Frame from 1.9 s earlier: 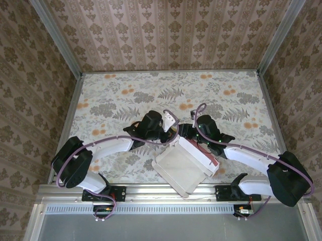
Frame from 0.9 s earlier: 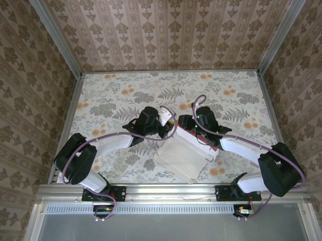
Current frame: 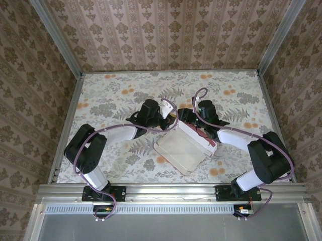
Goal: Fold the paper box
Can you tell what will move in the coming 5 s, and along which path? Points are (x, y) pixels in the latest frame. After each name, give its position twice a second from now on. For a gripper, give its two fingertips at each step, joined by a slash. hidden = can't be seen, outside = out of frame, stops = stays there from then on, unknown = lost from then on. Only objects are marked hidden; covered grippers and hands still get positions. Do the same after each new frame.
robot's left gripper: (176, 117)/(176, 117) (175, 117)/(175, 117) (176, 117)/(176, 118) (175, 117)/(176, 118) (172, 115)/(174, 118) (164, 115)/(166, 117) (166, 121)/(169, 124) (173, 122)/(175, 125) (177, 120)/(179, 122) (179, 120)/(180, 122) (180, 120)/(181, 121)

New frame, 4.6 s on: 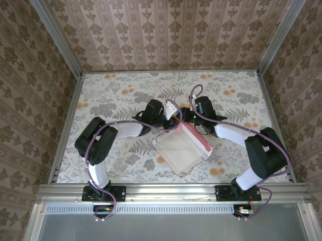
pink and white paper box: (183, 148) (184, 148) (186, 148) (187, 148) (187, 148) (187, 148) (187, 148) (187, 148) (184, 146) (176, 141) (174, 137)
robot's left gripper: (179, 120)/(180, 122) (180, 120)/(181, 121) (181, 119)/(181, 119) (180, 119)/(181, 121) (174, 122)/(177, 125) (168, 130)/(172, 135) (161, 139)/(166, 143) (155, 132)/(161, 135) (151, 129)/(162, 136) (148, 128)/(159, 135) (146, 132)/(157, 138)
robot's right gripper: (176, 113)/(181, 113) (177, 112)/(182, 114) (180, 113)/(185, 114) (180, 114)/(185, 115) (179, 115)/(186, 117) (180, 116)/(190, 116) (180, 120)/(192, 115) (175, 120)/(185, 115) (175, 119)/(182, 115) (168, 116)/(172, 113) (151, 113)/(158, 106)

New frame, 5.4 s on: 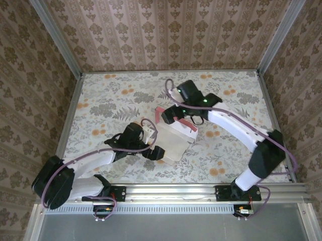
pink and white paper box: (173, 135) (174, 133) (181, 128) (183, 128) stops
robot's left gripper: (152, 146)/(164, 152) (162, 148)/(173, 154) (172, 142)/(184, 144) (172, 136)/(186, 138) (168, 138)/(181, 144) (171, 145)/(184, 151) (174, 147)/(187, 152) (175, 148)/(188, 153) (179, 137)/(192, 145) (176, 140)/(189, 147) (177, 142)/(190, 149)
robot's right gripper: (165, 117)/(179, 108) (188, 127)/(203, 126) (199, 134)/(210, 136) (199, 127)/(206, 130) (199, 123)/(204, 126) (201, 123)/(206, 126) (201, 122)/(205, 125) (202, 121)/(206, 123) (202, 121)/(206, 123) (201, 120)/(204, 122) (201, 118)/(202, 119)

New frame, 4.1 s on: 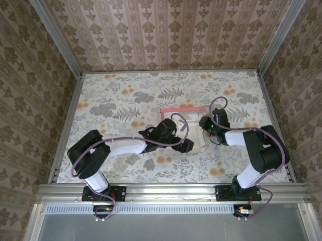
robot's right gripper: (202, 121)/(205, 123) (201, 119)/(204, 121) (200, 118)/(202, 119) (196, 118)/(198, 119) (197, 120)/(200, 122) (207, 115)/(215, 117) (206, 108)/(214, 110) (205, 109)/(212, 110) (203, 109)/(209, 110) (202, 110)/(204, 110) (199, 113)/(200, 113)

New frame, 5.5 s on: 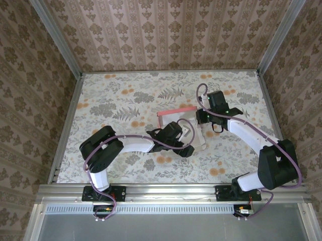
pink and white paper box: (180, 130) (174, 135) (168, 138) (163, 141) (160, 144) (158, 147) stops
robot's left gripper: (178, 141)/(191, 150) (176, 129)/(190, 136) (150, 109)/(165, 113) (159, 109)/(169, 112) (161, 110)/(169, 112) (161, 113)/(168, 116) (158, 113)/(165, 115) (155, 112)/(162, 114) (156, 115)/(163, 117) stops
robot's right gripper: (197, 115)/(198, 115) (193, 117)/(193, 117) (184, 118)/(185, 117) (178, 119)/(179, 118) (173, 120)/(173, 120) (170, 122)/(171, 122) (167, 124)/(168, 124) (166, 124)/(166, 124) (165, 125)/(166, 124) (167, 121)/(172, 119) (175, 127)/(179, 125)

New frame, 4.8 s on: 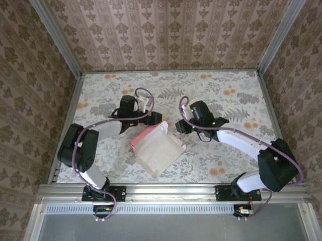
robot's left gripper: (157, 115)/(164, 117) (157, 115)/(164, 117) (157, 115)/(164, 117) (158, 115)/(164, 117) (159, 115)/(164, 116) (159, 116)/(164, 117) (160, 116)/(164, 116) (163, 116)/(166, 116) (166, 116)/(168, 116) stops
robot's right gripper: (176, 125)/(181, 123) (171, 130)/(176, 128) (166, 130)/(171, 127) (162, 129)/(167, 126) (161, 126)/(166, 123) (162, 124)/(166, 122) (162, 124)/(166, 121) (164, 125)/(169, 123) (165, 124)/(170, 121) (167, 122)/(170, 121) (169, 121)/(170, 121)

